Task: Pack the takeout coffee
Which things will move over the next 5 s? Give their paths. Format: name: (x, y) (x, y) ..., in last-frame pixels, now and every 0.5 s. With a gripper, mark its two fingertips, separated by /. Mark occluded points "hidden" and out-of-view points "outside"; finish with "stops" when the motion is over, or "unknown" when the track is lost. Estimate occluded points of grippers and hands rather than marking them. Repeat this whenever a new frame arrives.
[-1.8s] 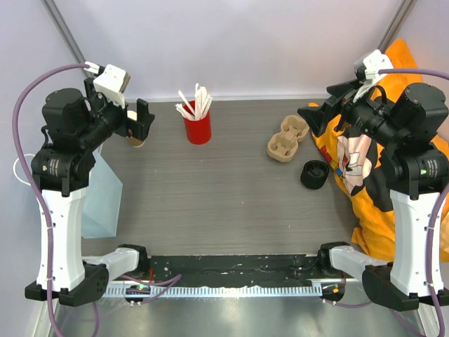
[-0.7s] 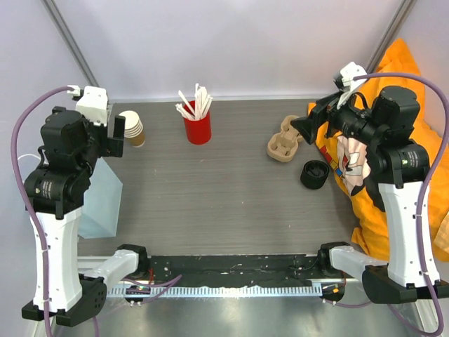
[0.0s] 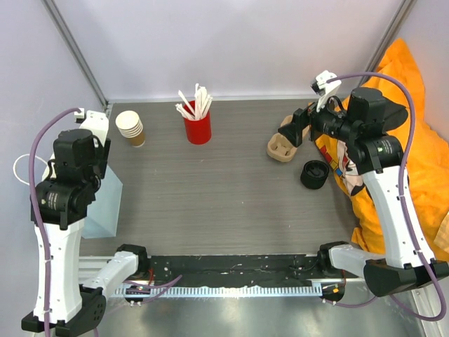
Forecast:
light blue paper bag: (84, 192) (84, 192) (86, 192) (106, 188) (147, 183) (173, 182) (198, 181) (210, 180) stops
robot's left gripper: (70, 157)/(92, 159) (80, 165)/(86, 166) (92, 163)/(92, 163) (124, 153)/(124, 153) (160, 144)/(160, 144) (190, 135)/(190, 135) (201, 138)/(210, 148) (190, 125)/(209, 150) (155, 130)/(179, 154) stops
robot's right gripper: (280, 129)/(301, 112) (279, 129)/(301, 112) (278, 129)/(300, 113) (274, 131)/(296, 114) (271, 133)/(292, 116) (270, 133)/(292, 115) (272, 130)/(294, 113) (287, 122)/(306, 107) (287, 132)/(299, 118) (285, 143)/(294, 132) (286, 142)/(293, 133)

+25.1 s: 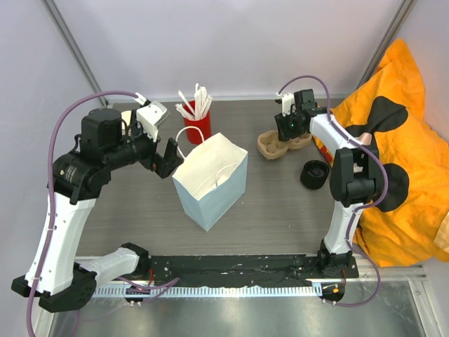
brown pulp cup carrier: (284, 139) (284, 135) (284, 134) (282, 137) (281, 137) (266, 125) (252, 113) (237, 103) (229, 124) (222, 139) (218, 144)
robot's left gripper: (161, 139)/(183, 159) (161, 139)/(184, 159) (162, 139)/(184, 159) (161, 139)/(184, 159) (161, 139)/(183, 159) (161, 139)/(183, 158) (157, 132)/(181, 150) (166, 121)/(189, 139) (177, 125)/(191, 137) (180, 125)/(191, 135) (182, 125)/(193, 134)
robot's right gripper: (280, 139)/(288, 135) (281, 135)/(289, 131) (280, 133)/(289, 130) (279, 137)/(287, 133) (280, 136)/(288, 133) (282, 121)/(290, 117) (270, 78)/(281, 73) (236, 105)/(242, 99) (225, 128)/(227, 124) (223, 140)/(223, 137) (216, 142)/(217, 141)

